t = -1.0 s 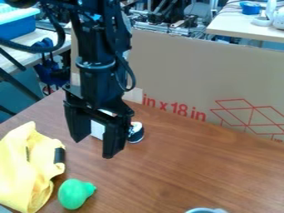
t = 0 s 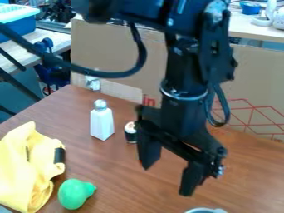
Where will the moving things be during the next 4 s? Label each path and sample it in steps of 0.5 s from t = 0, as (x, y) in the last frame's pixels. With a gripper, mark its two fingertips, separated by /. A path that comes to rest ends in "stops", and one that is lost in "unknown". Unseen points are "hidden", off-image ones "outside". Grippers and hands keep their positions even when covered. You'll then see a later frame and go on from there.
alphabet soup can: (206, 211) (206, 211) (214, 211) (215, 211) (217, 211) (201, 186) (201, 177) stops
black robot gripper: (146, 169)/(185, 195) (177, 206)/(219, 210) (193, 211)/(237, 211) (196, 201)/(236, 211) (199, 189)/(234, 211) (176, 137)/(203, 164) (181, 104)/(202, 125) (177, 115)/(205, 138) (174, 127)/(207, 152)

